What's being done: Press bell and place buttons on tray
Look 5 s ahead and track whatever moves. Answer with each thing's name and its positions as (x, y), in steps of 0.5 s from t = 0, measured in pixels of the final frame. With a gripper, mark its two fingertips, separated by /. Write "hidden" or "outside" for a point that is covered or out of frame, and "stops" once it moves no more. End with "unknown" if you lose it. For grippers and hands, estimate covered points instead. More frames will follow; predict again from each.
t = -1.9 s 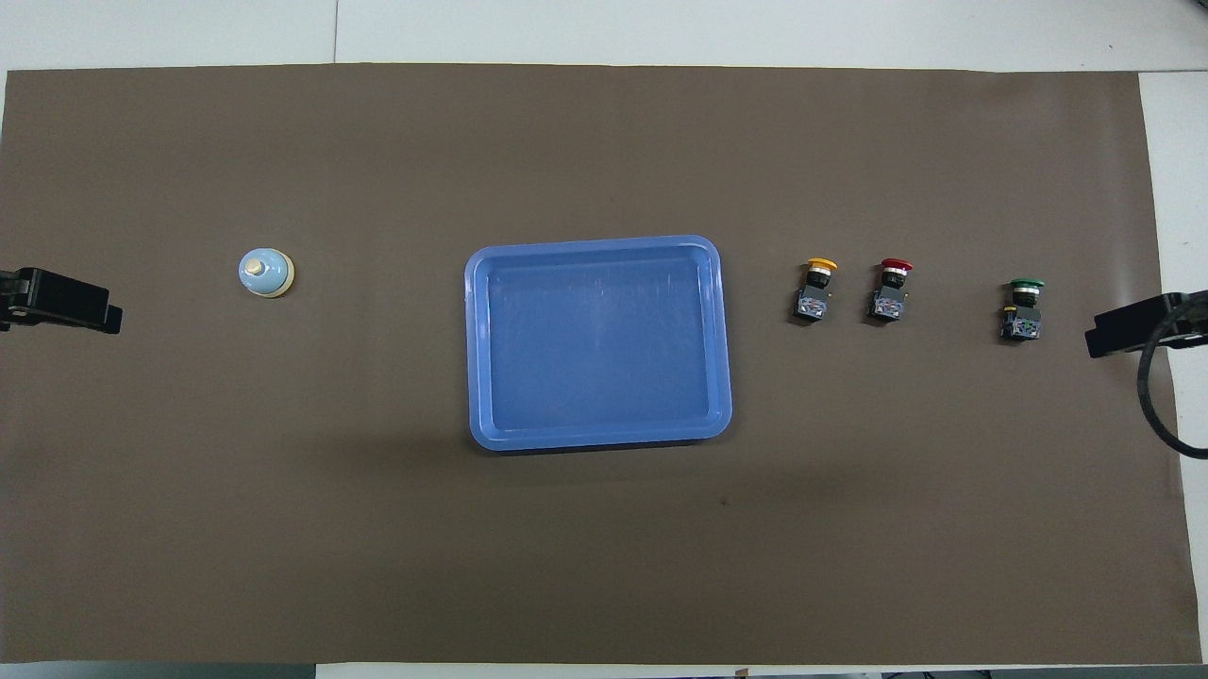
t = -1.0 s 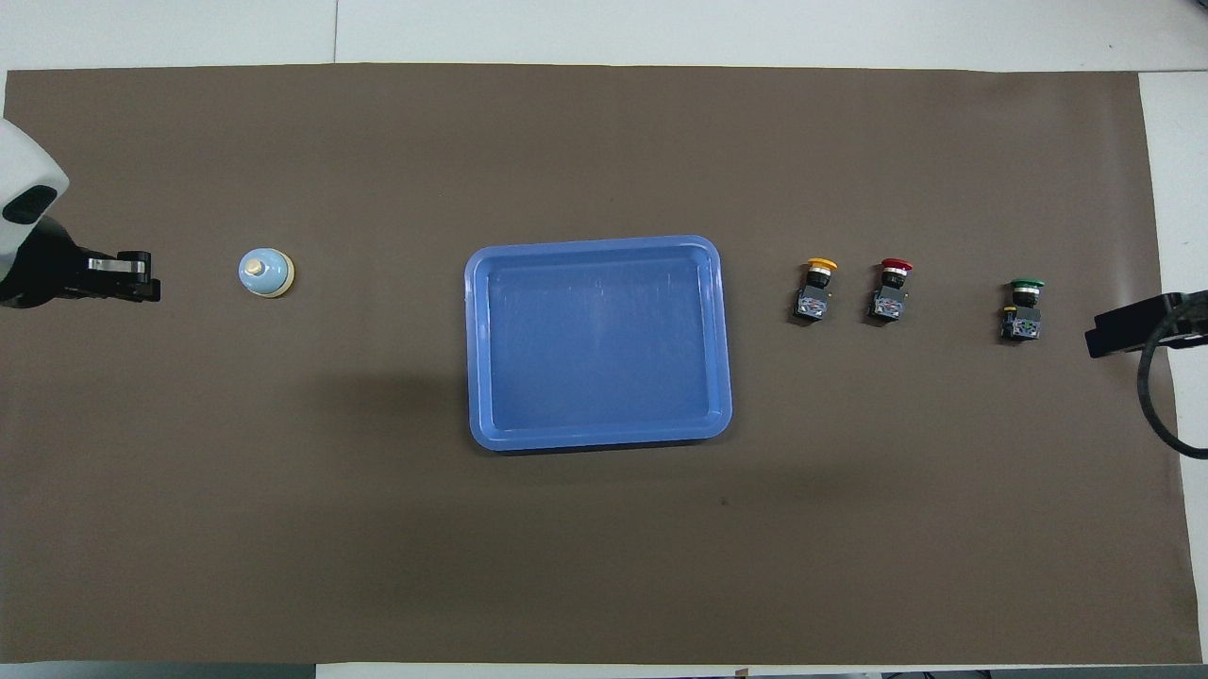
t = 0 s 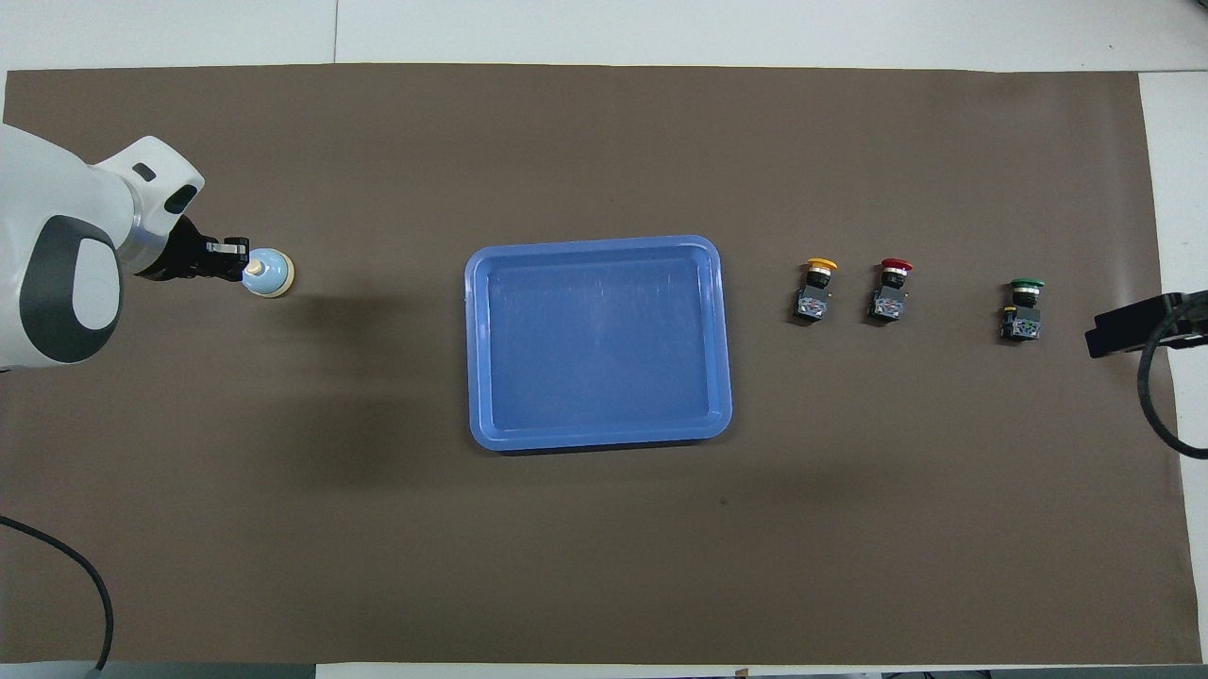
robot's left gripper: (232, 267)/(231, 267) (247, 270)/(246, 270) (252, 267)/(251, 267) (231, 273)/(231, 273) (155, 276)/(86, 286) (80, 296)/outside (101, 309)/outside (113, 310)/(8, 320) (116, 315)/(11, 316) (108, 315)/(4, 317) (104, 315)/(0, 318)
robot's right gripper: outside/(1100, 342) outside/(1100, 342) outside/(1100, 342) outside/(1101, 354) outside/(1108, 357) (1115, 329)/(1012, 332) (941, 316)/(862, 303) (885, 298)/(817, 282) (853, 296)/(790, 281) (845, 298)/(783, 282) (839, 298)/(780, 280)

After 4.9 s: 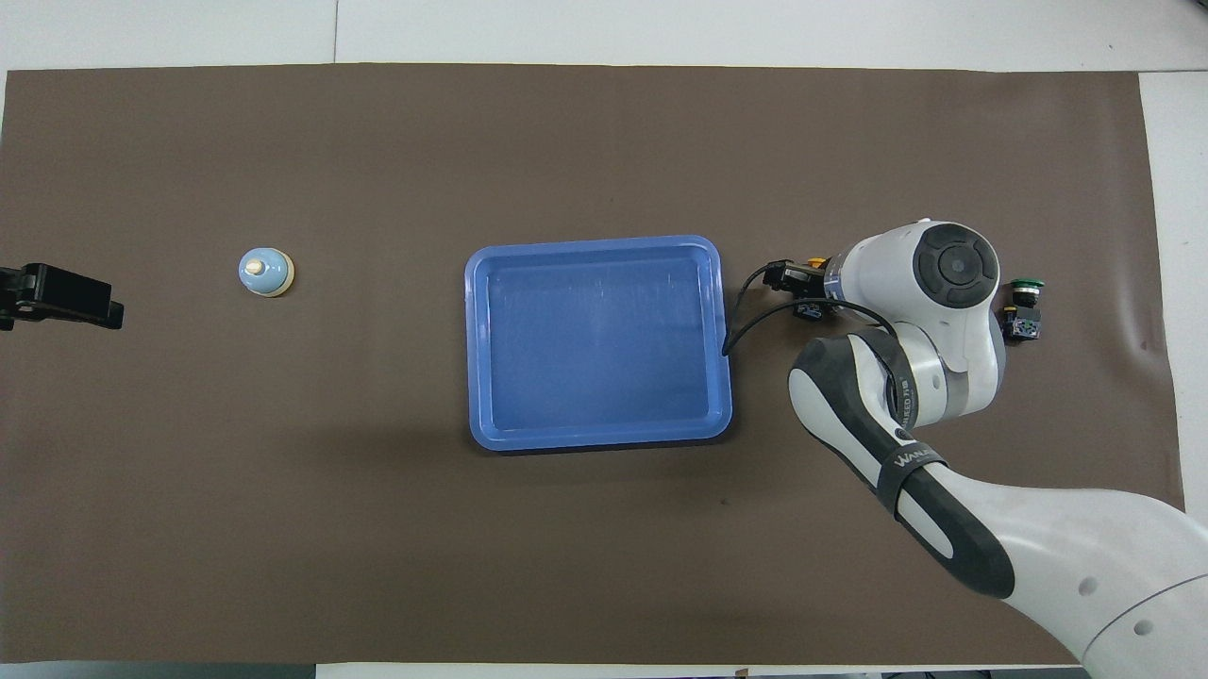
yellow push button: (815, 290) (813, 290) (790, 270) (711, 290) (667, 329) (667, 342) stops
robot's right gripper: (839, 298)/(779, 280) (820, 295)/(794, 287) (823, 278)/(795, 270) (706, 303)/(676, 296) (680, 339)/(652, 333) (688, 347)/(653, 341) (748, 326)/(681, 301) (923, 288)/(853, 261) (926, 303)/(863, 278) (917, 299)/(858, 278) (898, 291)/(871, 282)

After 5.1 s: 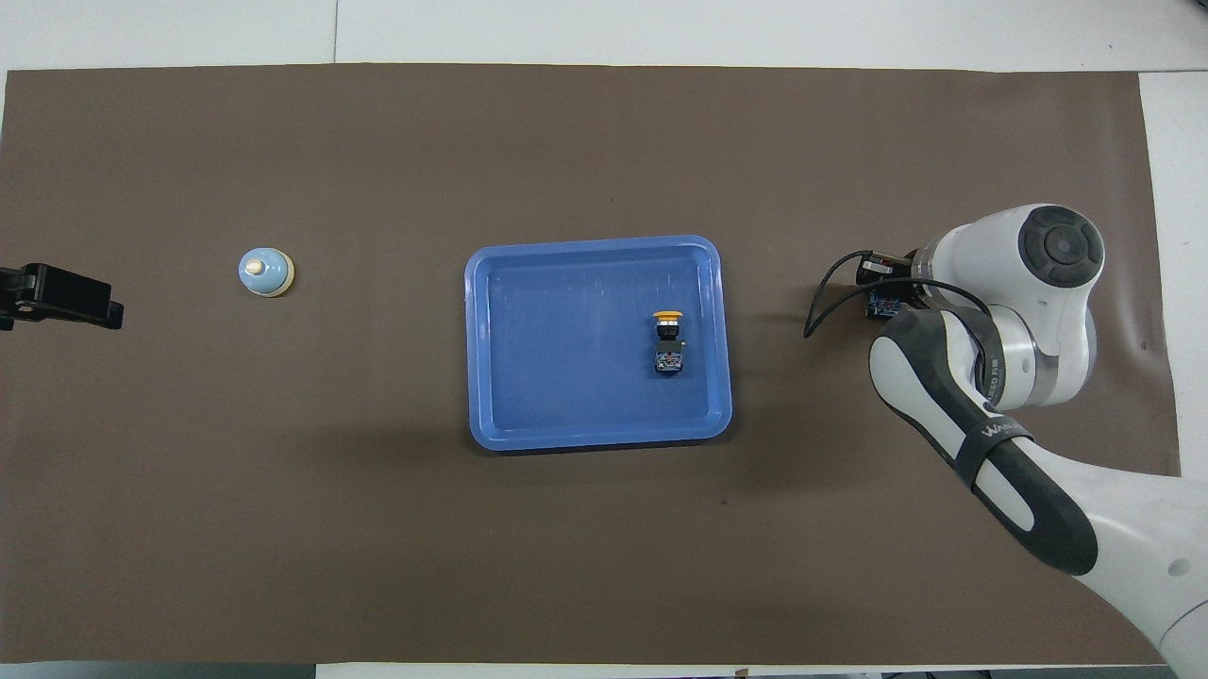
red push button: (885, 287) (844, 255) hidden hidden hidden (597, 345) stops
robot's right gripper: (896, 291)/(870, 282) (828, 256)/(797, 249) (653, 313)/(622, 309) (610, 335)/(582, 332) (620, 343)/(579, 337) (678, 314)/(609, 292) (901, 259)/(825, 237) (1031, 274)/(958, 259) (1066, 305)/(998, 293) (1052, 316)/(986, 304) (1032, 319)/(1003, 315)

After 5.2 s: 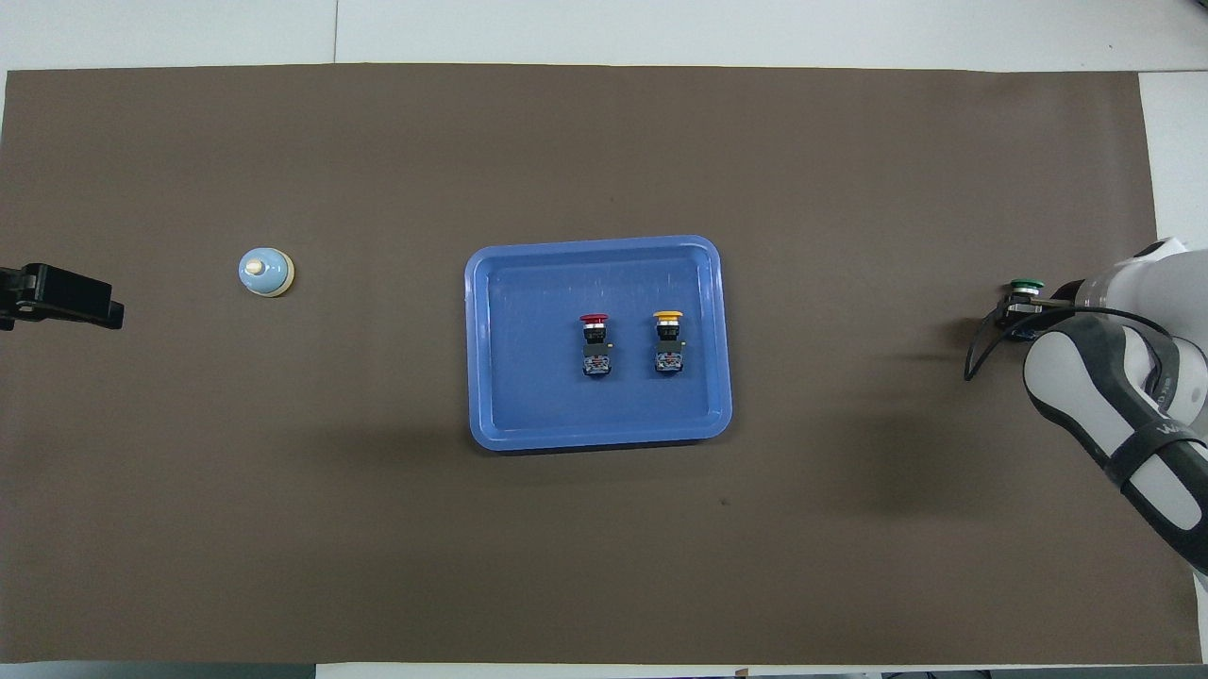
green push button: (1023, 311) (933, 283) (825, 251) hidden hidden hidden hidden (532, 366) stops
robot's right gripper: (1032, 319)/(1003, 315) (968, 287)/(938, 284) (767, 276)/(734, 273) (594, 342)/(562, 340) (544, 364)/(514, 364) (544, 372)/(516, 373) (583, 367)/(521, 365) (705, 302)/(624, 285) (892, 258)/(800, 252) (1088, 246)/(990, 250) (1200, 316)/(1086, 319)

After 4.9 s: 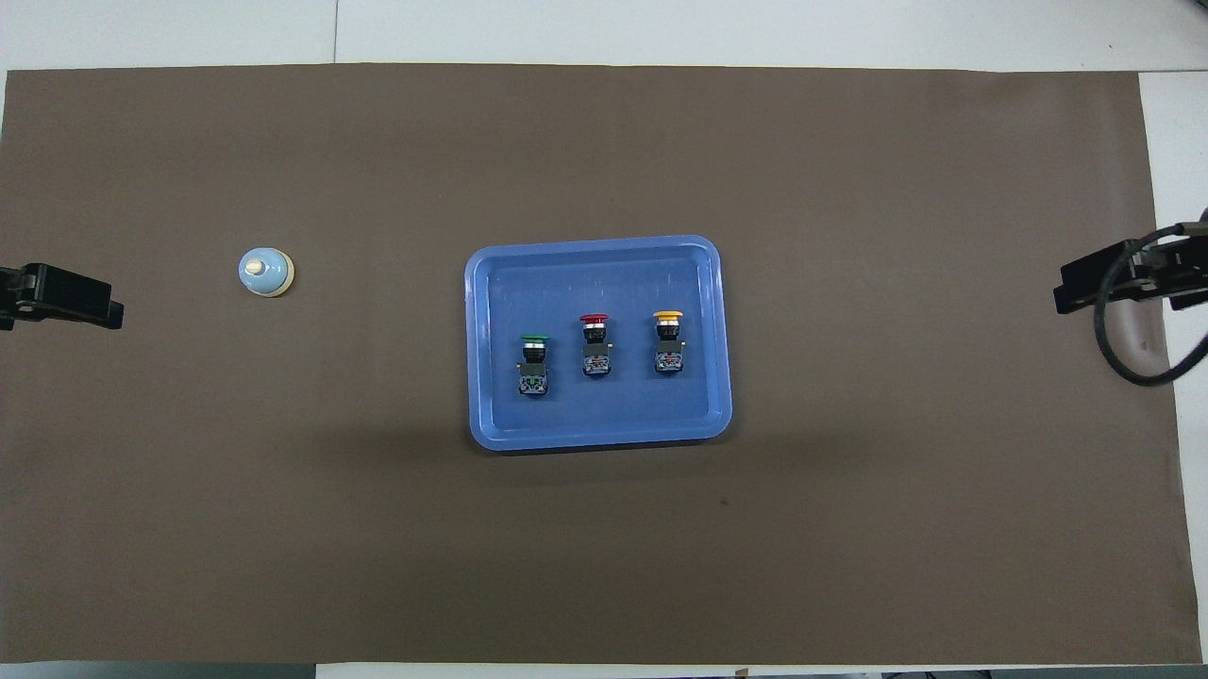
robot's left gripper: (104, 315)/(0, 318) (122, 311)/(58, 313) (158, 293)/(157, 293) (220, 262)/(220, 262) (228, 258)/(227, 258) (236, 258)/(236, 258) (250, 260)/(249, 260) (240, 266)/(239, 266) (167, 280)/(129, 282) (115, 346)/(12, 352) (129, 327)/(28, 331)
robot's right gripper: (1177, 296)/(1068, 300) outside/(1101, 343) outside/(1103, 344) outside/(1111, 328) stops

